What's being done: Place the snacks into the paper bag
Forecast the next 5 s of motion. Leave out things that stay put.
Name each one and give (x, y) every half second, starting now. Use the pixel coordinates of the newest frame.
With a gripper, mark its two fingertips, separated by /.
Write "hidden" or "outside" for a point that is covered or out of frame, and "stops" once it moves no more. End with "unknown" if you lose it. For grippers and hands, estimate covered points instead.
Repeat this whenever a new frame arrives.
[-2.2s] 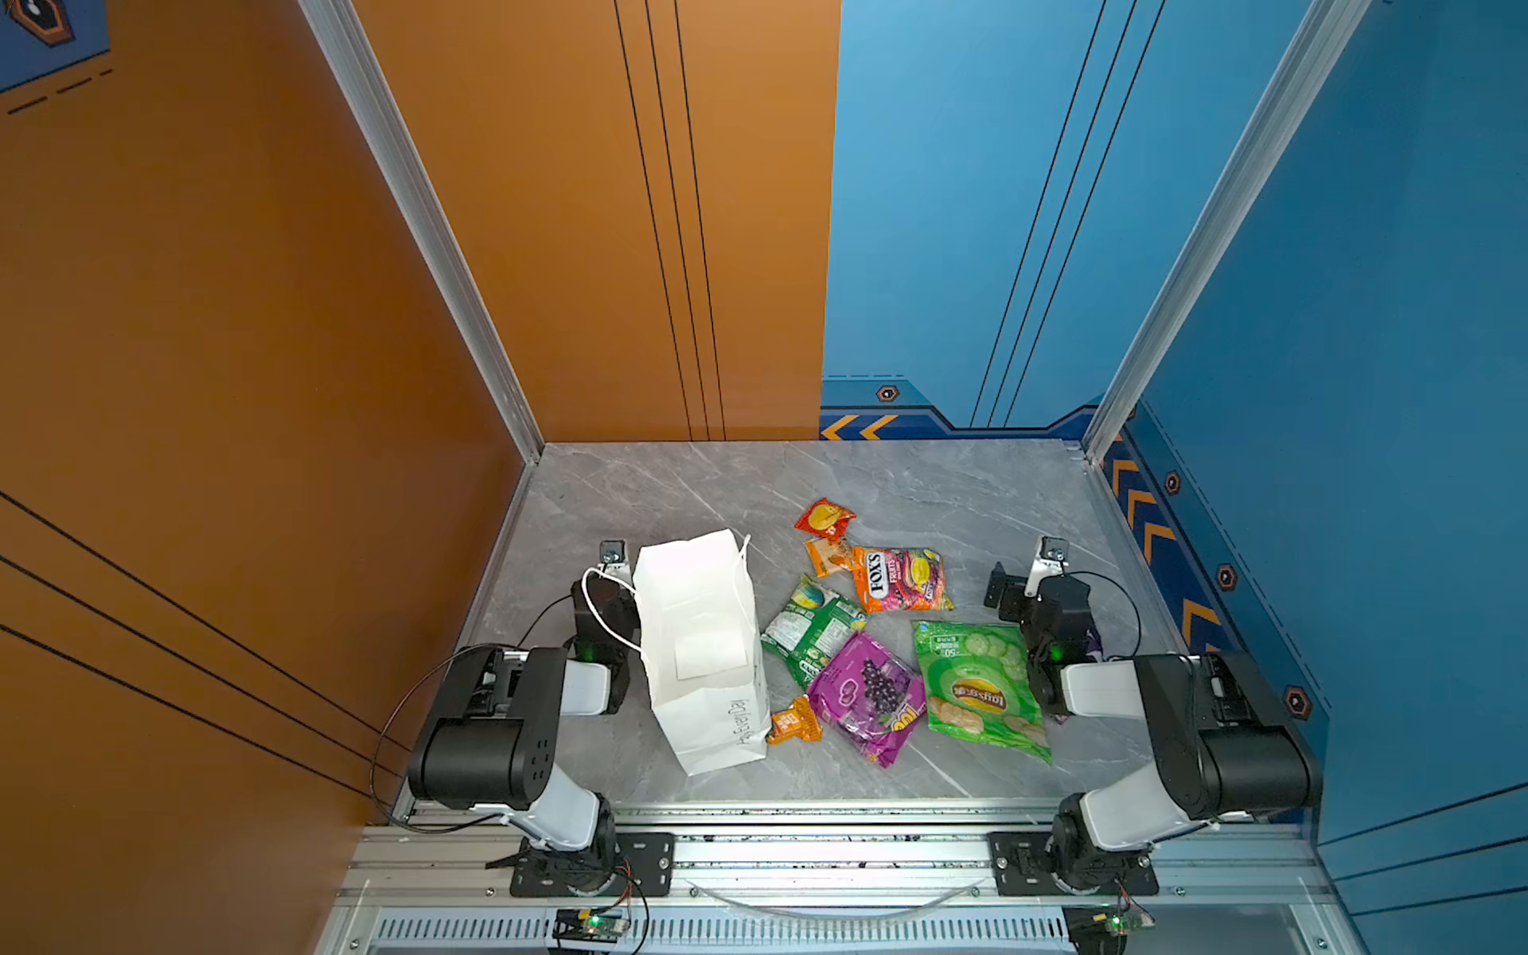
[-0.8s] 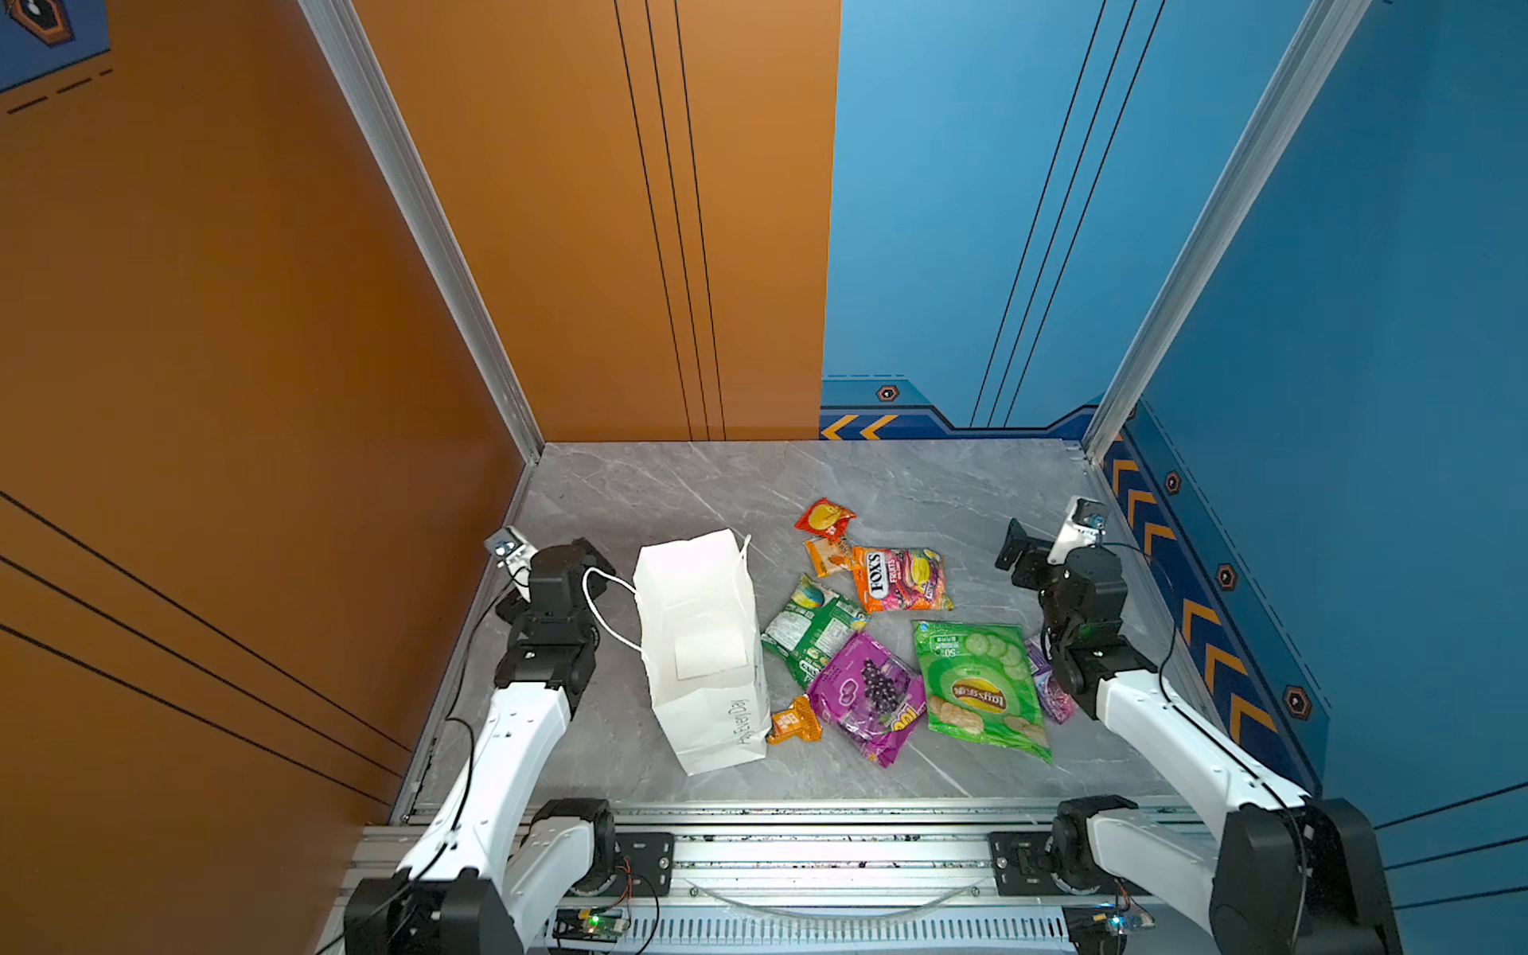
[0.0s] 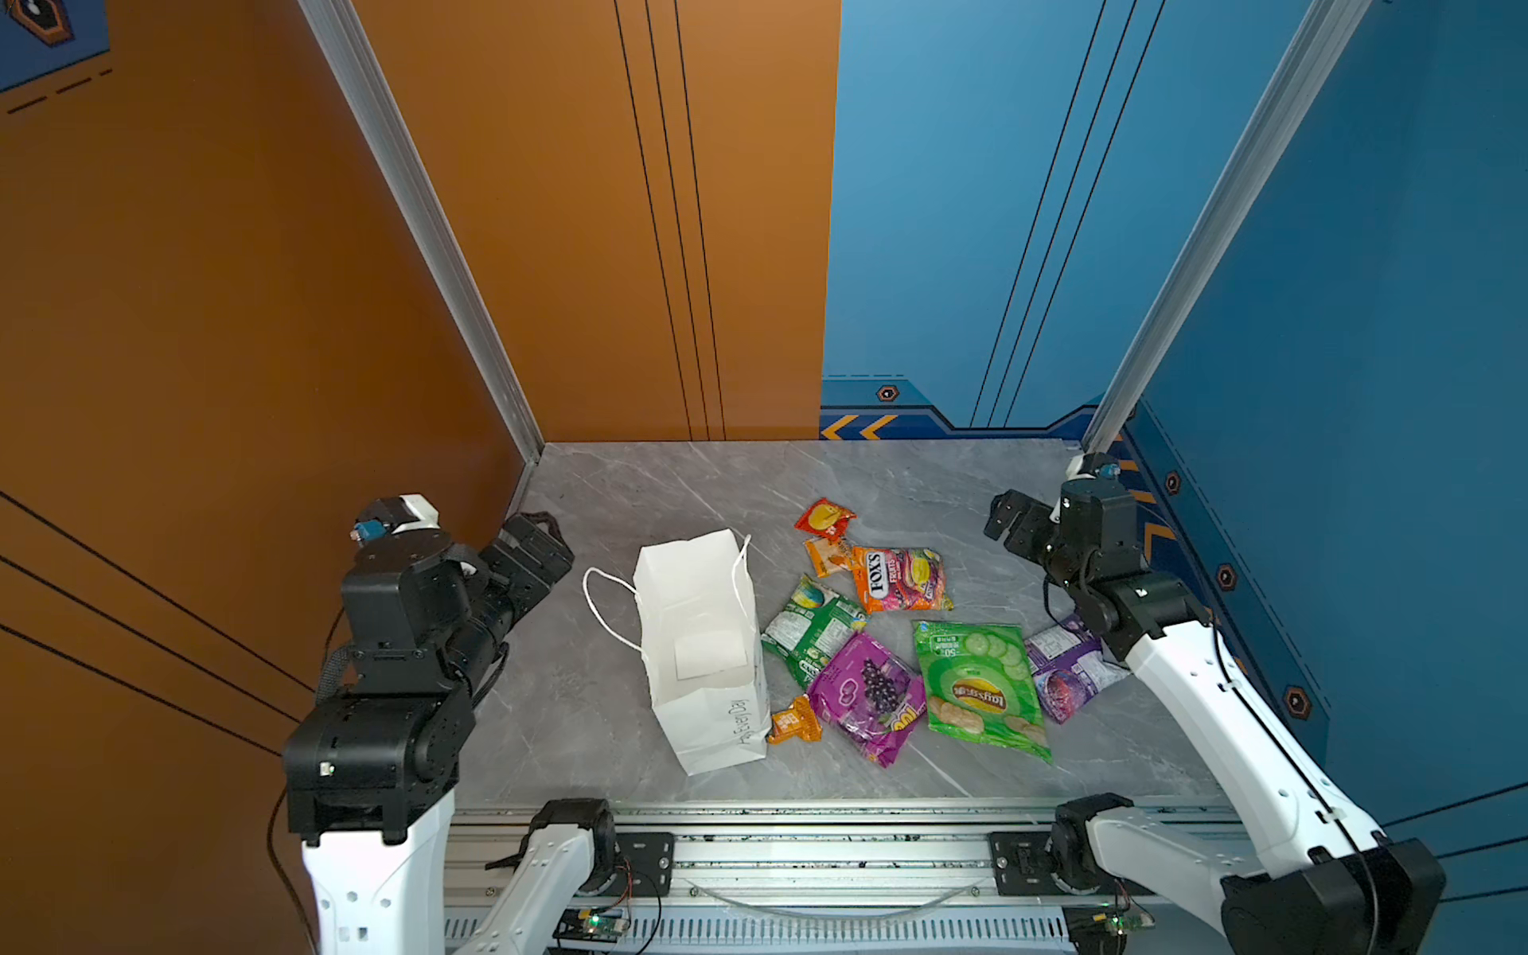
white paper bag: (702, 649) (702, 649) (702, 647) (702, 645) (703, 591) (700, 532) (698, 512) stops
large light green chip bag: (981, 685) (981, 685) (981, 685) (981, 685) (981, 685) (981, 685) (981, 685) (981, 685) (981, 684) (982, 672) (982, 641)
robot's left gripper: (495, 573)/(555, 517) (597, 627)/(678, 605) (608, 679)/(664, 666) (648, 659)/(655, 658) (646, 580)/(648, 579) (649, 528)/(652, 528) stops
robot's right gripper: (996, 502)/(1055, 529) (969, 504)/(1035, 523) (968, 508)/(1035, 526) (968, 510)/(1035, 528) (956, 537)/(1022, 551) (955, 598)/(1021, 623) (961, 675)/(1019, 720) (981, 709)/(1019, 762) (975, 712)/(999, 752) (996, 705)/(1001, 719) (1027, 643)/(1027, 644)

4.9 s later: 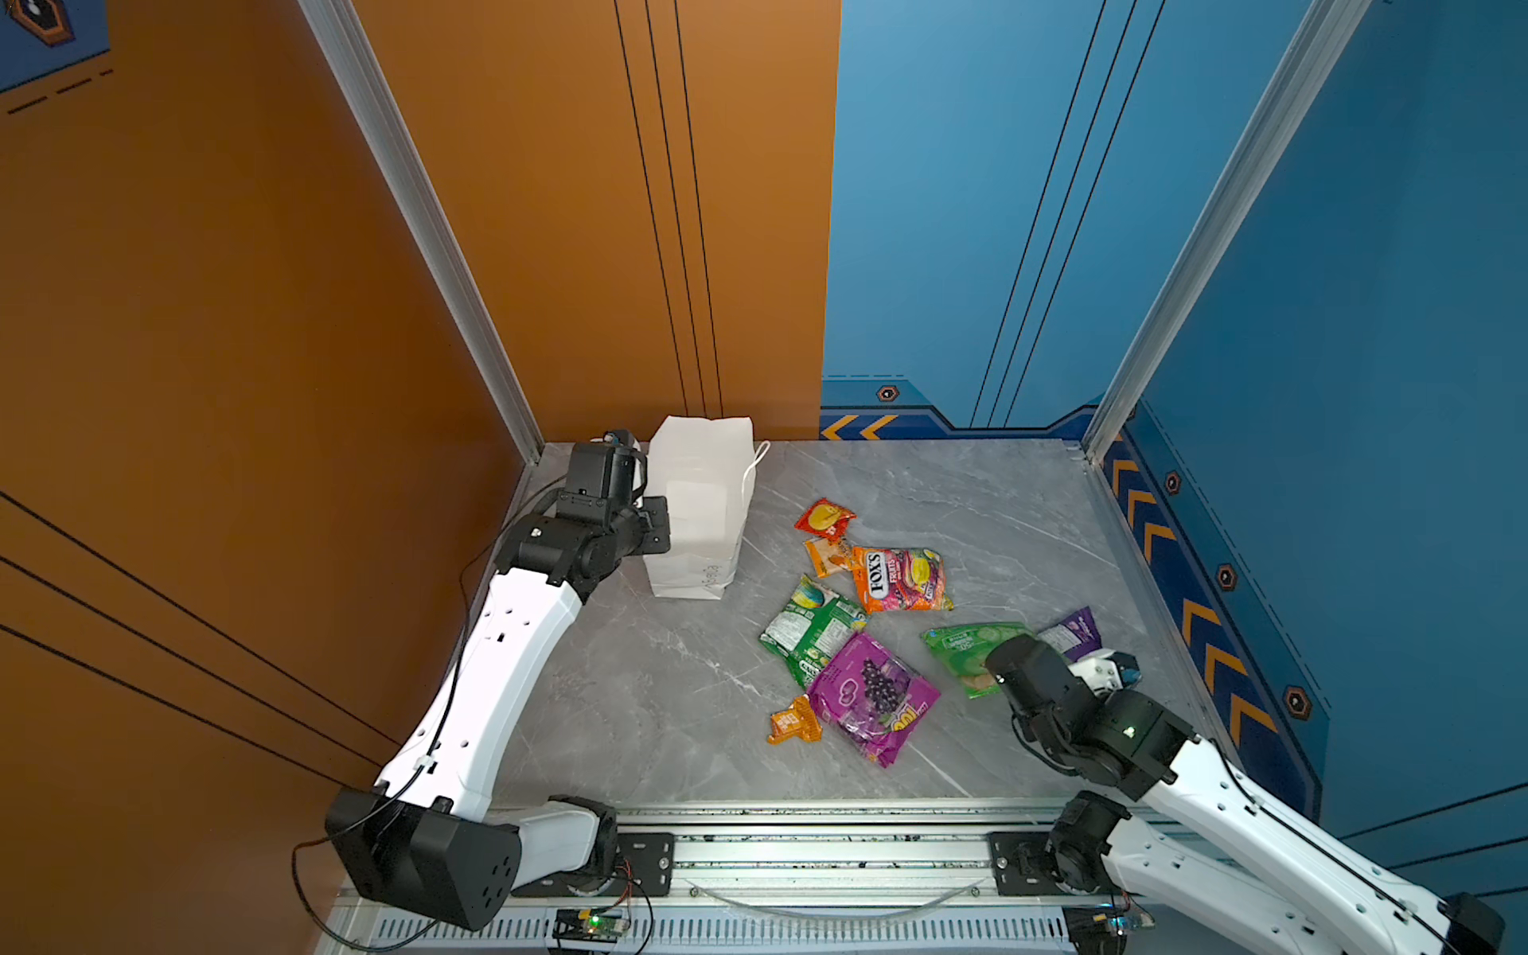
white paper bag: (700, 506) (711, 509) (733, 513) (752, 517) (760, 520) (762, 526) (765, 530) (768, 530) (765, 528) (728, 520) (728, 523)
large light green chip bag: (984, 659) (974, 568) (867, 430) (814, 440) (768, 467) (764, 506) (764, 515) (762, 512) (758, 511) (781, 530) (750, 549)
robot's left gripper: (648, 519)/(651, 519) (661, 518)/(662, 518) (681, 521)/(683, 521) (693, 521)/(695, 521) (699, 523)/(701, 523) (699, 523)/(701, 523) (708, 526)/(710, 526) (711, 527)/(713, 528) (711, 528)/(713, 528) (677, 522)/(679, 522) (686, 524)/(688, 524)
robot's right gripper: (1018, 666)/(1018, 667) (998, 523)/(1000, 524) (892, 382)/(893, 382) (852, 367)/(854, 366) (763, 413)/(765, 412) (742, 465)/(744, 464) (733, 470)/(734, 469) (738, 462)/(739, 461) (737, 463)/(738, 462) (766, 498)/(767, 497) (744, 508)/(745, 508)

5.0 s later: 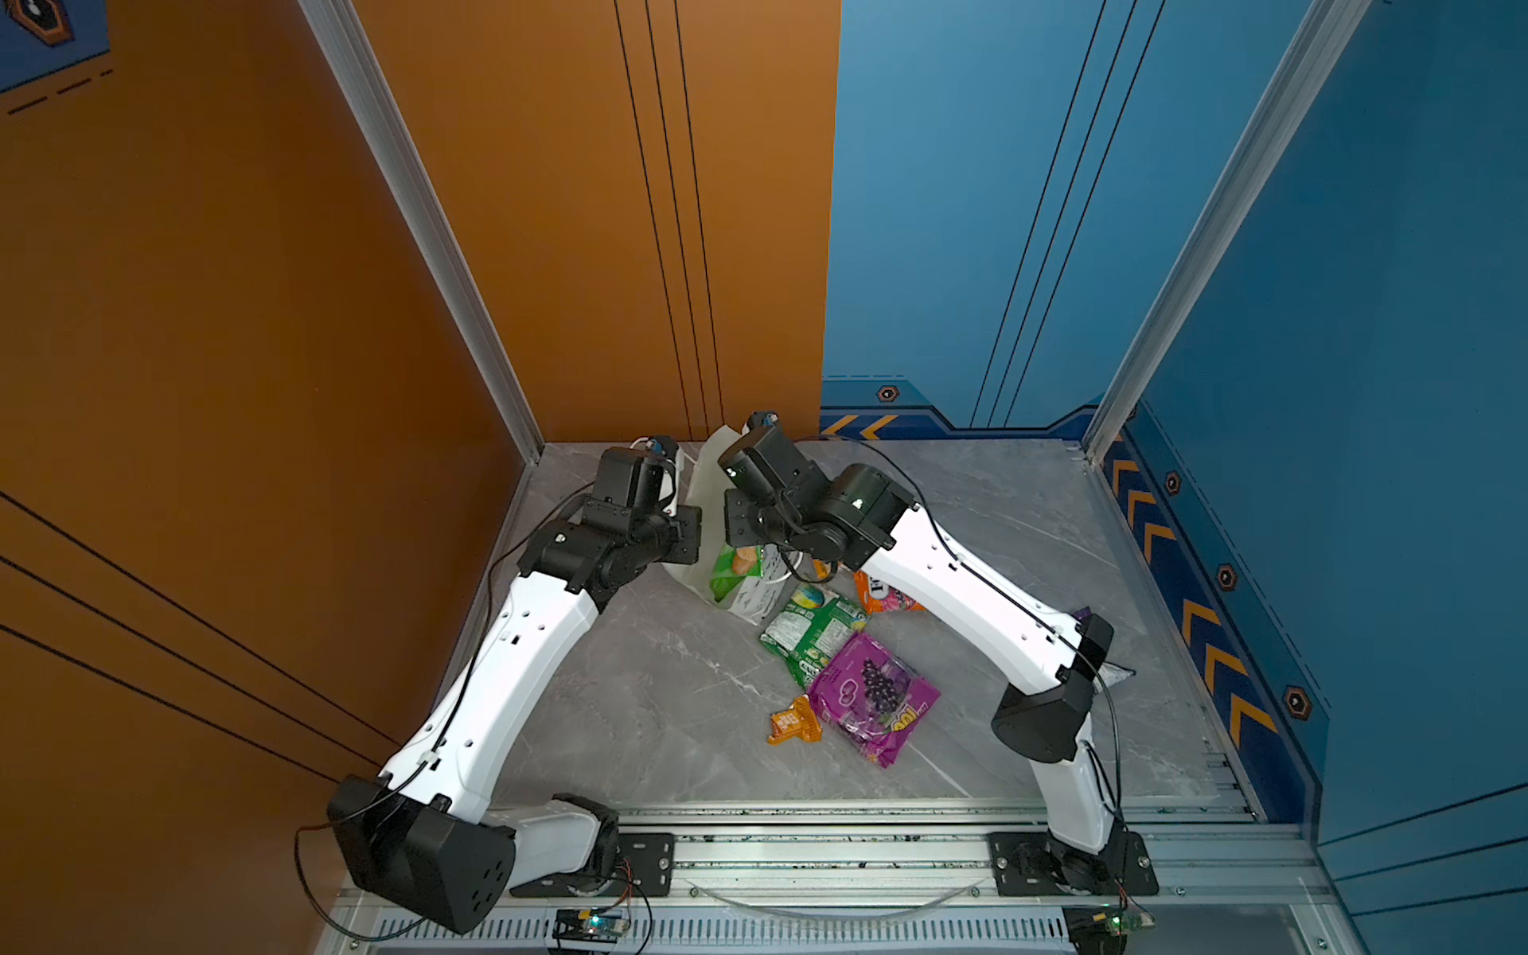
large light green chip bag: (750, 549) (740, 552) (741, 568) (750, 567) (755, 554) (747, 534) (736, 524) stops
robot's right gripper: (744, 508)/(745, 508) (743, 507)/(744, 506) (740, 529)/(742, 529) (750, 535)/(760, 535) (744, 510)/(775, 509) (799, 501)/(859, 491) (923, 596)/(969, 622) (910, 681)/(937, 721) (889, 703)/(904, 728) (897, 706)/(897, 707) (918, 671)/(919, 672)

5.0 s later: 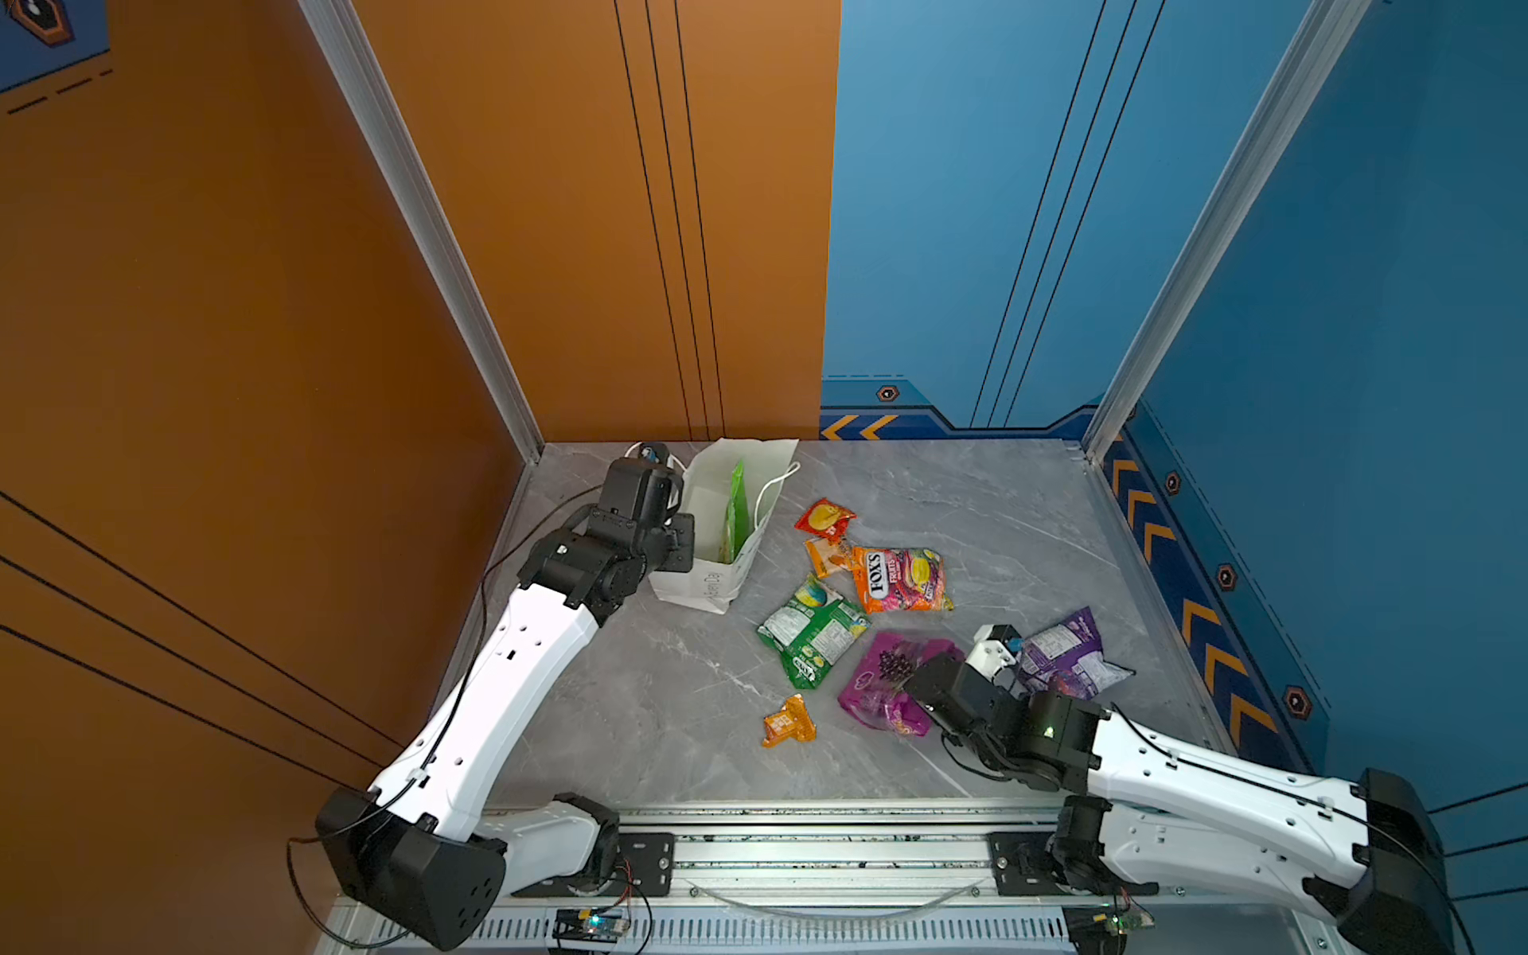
white paper bag: (723, 523) (739, 526) (758, 531) (765, 534) (768, 537) (769, 537) (769, 537) (764, 537) (752, 540) stops
large light green chip bag: (738, 518) (748, 523) (761, 536) (764, 549) (764, 561) (764, 566) (764, 568) (764, 575) (768, 593) (764, 599) (757, 602)
magenta grape snack bag: (898, 683) (911, 630) (925, 566) (917, 500) (847, 465) (802, 501) (797, 525) (793, 523) (776, 532) stops
robot's left gripper: (670, 530)/(672, 531) (683, 533)/(685, 534) (708, 540)/(710, 540) (713, 538)/(715, 539) (719, 539)/(721, 540) (720, 540)/(722, 540) (719, 539)/(720, 540) stops
robot's right gripper: (918, 671)/(919, 672) (915, 624)/(916, 624) (924, 549)/(925, 550) (939, 464)/(940, 465) (854, 436)/(856, 436) (804, 488)/(805, 488) (798, 510)/(800, 510) (793, 505)/(794, 506) (775, 515)/(776, 515) (775, 506)/(776, 507) (755, 518)/(757, 518)

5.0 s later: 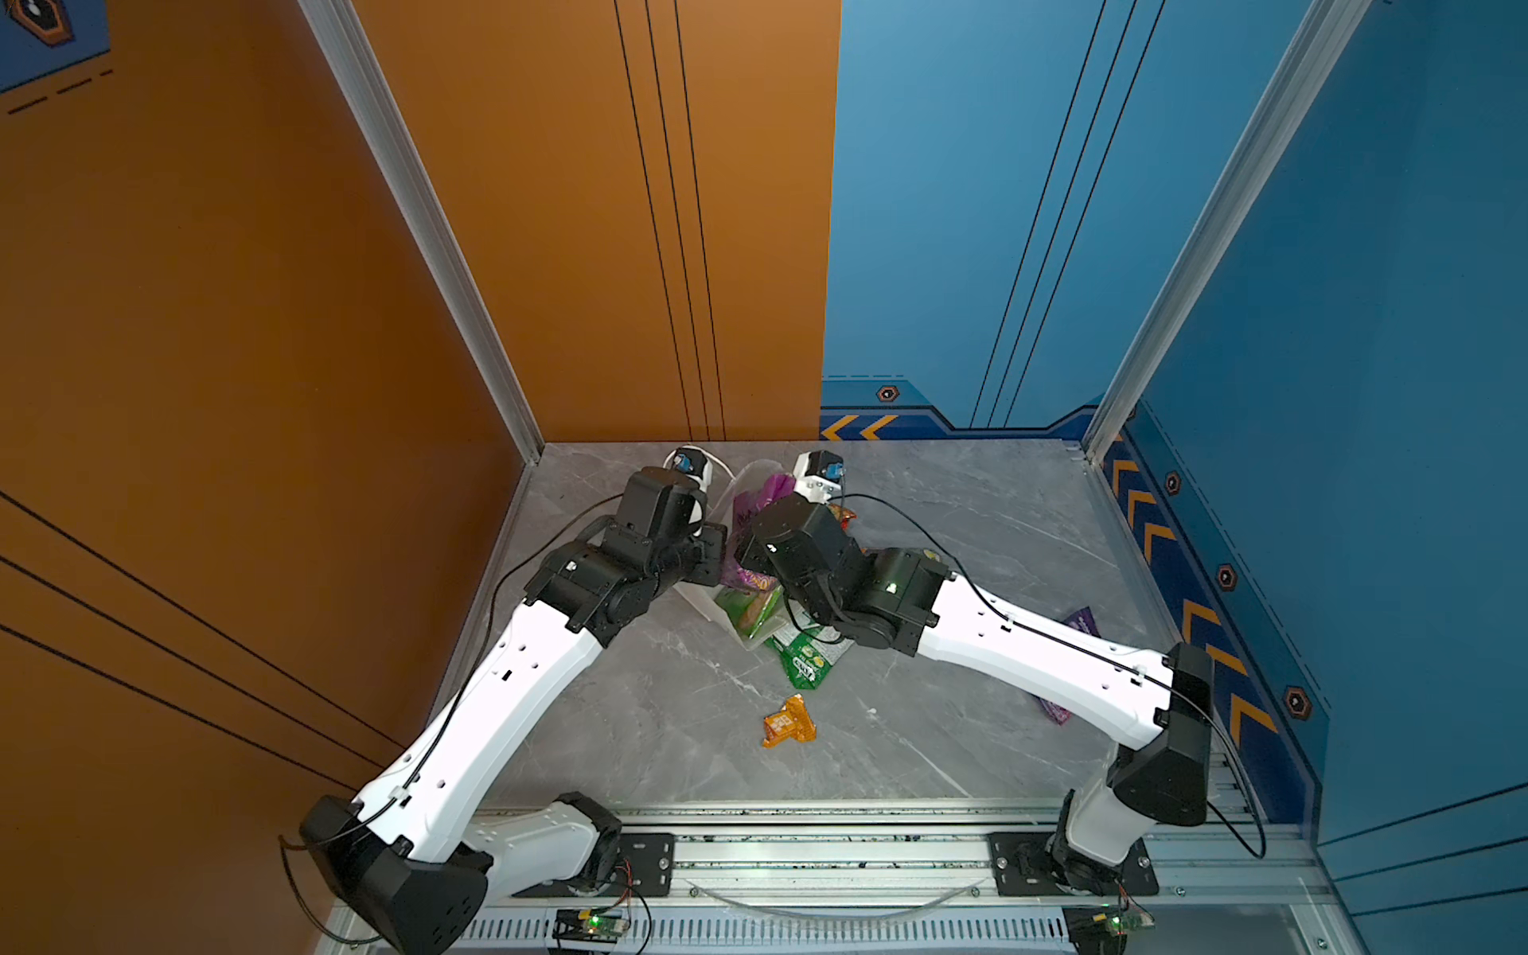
white paper bag: (747, 547) (745, 547) (744, 547) (740, 548) (729, 556) (715, 541) (689, 532) (679, 538) (663, 537) stops
large light green chip bag: (757, 602) (755, 602) (755, 602) (754, 602) (753, 604) (740, 580) (705, 557) (691, 558) (674, 556) stops
magenta grape snack bag: (766, 532) (759, 544) (755, 554) (746, 565) (728, 573) (718, 567) (692, 552) hidden hidden hidden hidden
robot's left gripper: (709, 536)/(711, 536) (706, 534)/(708, 535) (703, 533)/(705, 534) (703, 533)/(705, 534) (689, 533)/(691, 533) (682, 507)/(684, 507) (620, 501)/(622, 499) (624, 531)/(625, 530) (609, 531)/(610, 530) stops
robot's right gripper: (756, 517)/(757, 518) (751, 523)/(752, 524) (756, 539)/(757, 540) (752, 544)/(754, 545) (726, 507)/(752, 519) (839, 476)/(870, 491) (872, 517)/(900, 535) (837, 545)/(872, 556) (839, 607)/(884, 604) (849, 582)/(889, 576) (853, 596)/(884, 587)

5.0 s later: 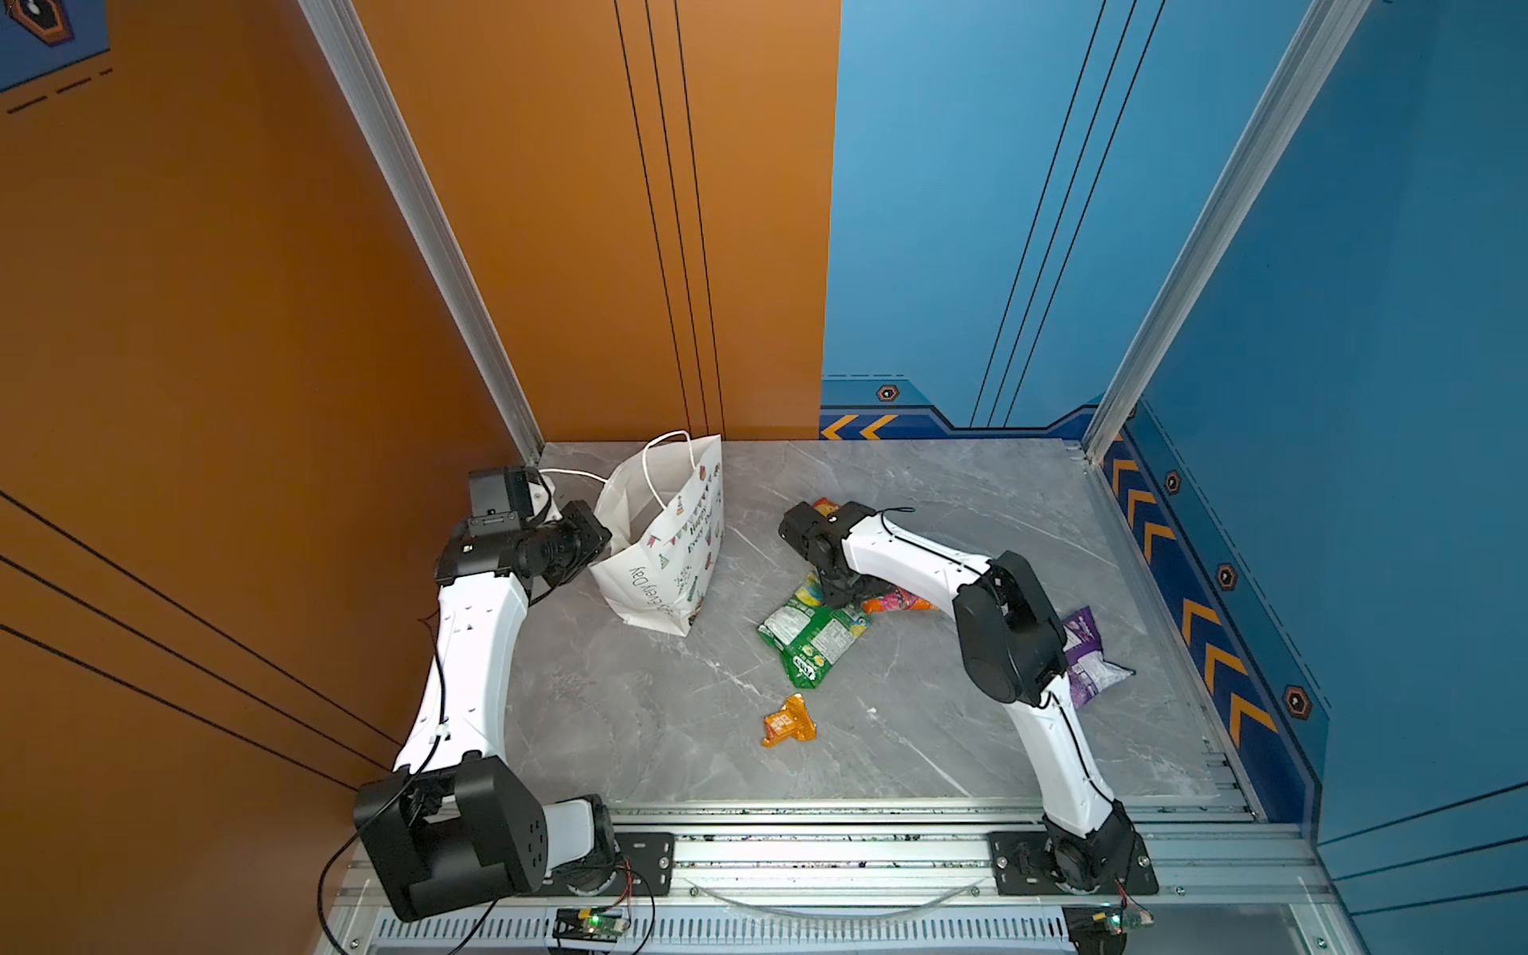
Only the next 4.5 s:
white paper bag: (659, 537) (664, 535) (691, 537) (710, 540) (716, 541) (717, 540) (716, 540) (711, 540) stops
large light green chip bag: (671, 556) (676, 554) (706, 551) (733, 537) (740, 539) (741, 540) (740, 540) (737, 540) (729, 541) (721, 542)
orange and pink candy bag: (900, 580) (900, 580) (918, 587) (903, 541) (908, 486) (876, 436) (788, 402) (742, 437) (716, 474) (700, 499)
robot's left gripper: (607, 536)/(608, 534) (623, 534)/(624, 533) (655, 527)/(657, 526) (675, 530)/(677, 529) (680, 527)/(681, 526) (680, 527)/(682, 527) (681, 528)/(683, 527) (678, 527)/(680, 527) (674, 526)/(676, 526) (656, 524)/(658, 524)
robot's right gripper: (852, 596)/(883, 586) (884, 598)/(890, 596) (911, 598)/(912, 598) (907, 573)/(908, 573) (904, 519)/(905, 520) (879, 435)/(880, 435) (778, 395)/(780, 395) (737, 426)/(738, 427) (718, 485)/(720, 485) (687, 507)/(688, 507)

